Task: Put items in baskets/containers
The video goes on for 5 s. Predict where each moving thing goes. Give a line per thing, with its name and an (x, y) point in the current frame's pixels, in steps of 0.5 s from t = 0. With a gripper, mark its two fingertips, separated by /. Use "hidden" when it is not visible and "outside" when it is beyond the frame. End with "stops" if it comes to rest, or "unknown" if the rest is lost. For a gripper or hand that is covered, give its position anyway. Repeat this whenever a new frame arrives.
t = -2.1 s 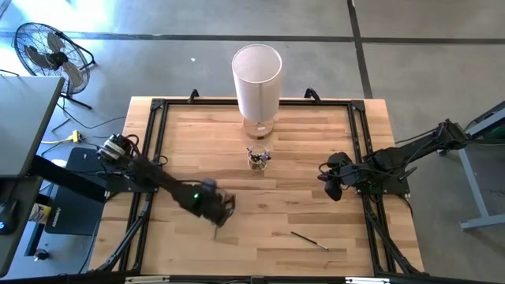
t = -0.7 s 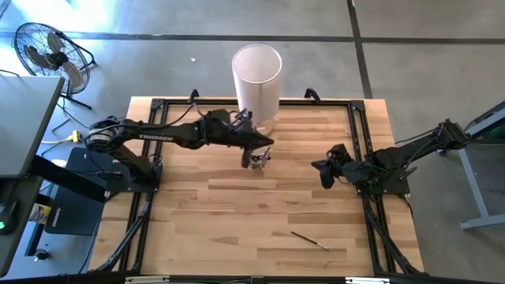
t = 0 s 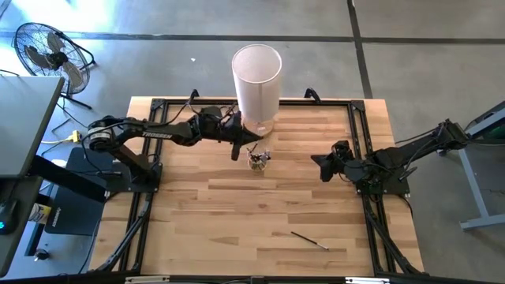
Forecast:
black makeup brush with silver tip: (310, 241) (310, 241) (310, 241) (310, 241) (310, 241) (310, 241) (310, 241) (310, 241) (310, 241) (305, 238) (292, 215)
robot's left gripper: (261, 138)/(261, 138) (261, 141)/(261, 144) (263, 147)/(264, 152) (258, 184)/(258, 184) (244, 208)/(244, 208) (241, 215)/(241, 215) (244, 215)/(244, 215) (247, 212)/(247, 212) (247, 212)/(247, 212) (255, 206)/(255, 210) (266, 202)/(264, 213)
robot's right gripper: (311, 157)/(311, 157) (311, 158)/(311, 158) (310, 163)/(310, 163) (309, 169)/(309, 169) (296, 187)/(296, 187) (311, 229)/(311, 228) (330, 252)/(331, 246) (329, 254)/(331, 246) (330, 253)/(332, 248) (325, 249)/(325, 249) (311, 224)/(311, 224)

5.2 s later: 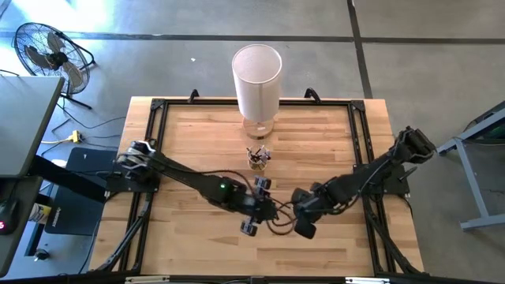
black makeup brush with silver tip: (286, 206) (280, 203) (279, 203) (279, 202) (267, 197) (257, 193) (256, 193) (255, 192) (256, 190) (261, 175) (259, 148)
robot's left gripper: (272, 202)/(269, 212) (274, 193)/(271, 201) (271, 197)/(271, 197) (268, 202)/(268, 203) (257, 210)/(257, 210) (262, 200)/(262, 201) (263, 201)/(263, 202) (263, 202)/(263, 202) (262, 202)/(262, 204) (245, 182)/(244, 188) (220, 179)/(220, 185)
robot's right gripper: (303, 217)/(303, 217) (295, 212)/(295, 212) (294, 212)/(294, 212) (291, 213)/(292, 210) (301, 220)/(305, 213) (264, 189)/(268, 184) (258, 185)/(260, 179) (253, 179)/(256, 174) (253, 177)/(253, 176) (258, 169)/(259, 168) (256, 137)/(256, 136)

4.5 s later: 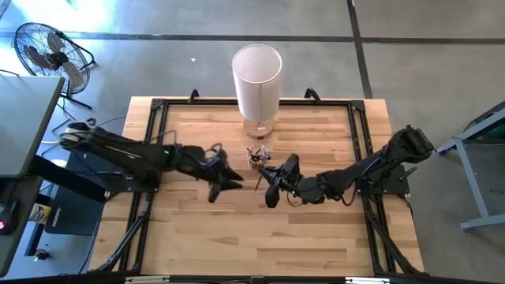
black makeup brush with silver tip: (261, 175) (259, 148) (258, 151) stops
robot's left gripper: (245, 182)/(244, 188) (220, 179)/(220, 185) (217, 181)/(217, 187) (213, 184)/(213, 190) (219, 179)/(218, 184) (215, 169)/(215, 174) (199, 164)/(198, 169) stops
robot's right gripper: (258, 169)/(259, 168) (256, 137)/(256, 136) (252, 147)/(254, 145) (255, 147)/(260, 140) (269, 169)/(269, 168) (275, 182)/(275, 182) (275, 181)/(275, 181) (281, 188)/(281, 188) (294, 195)/(294, 195) (308, 183)/(308, 183) (312, 176)/(312, 176)

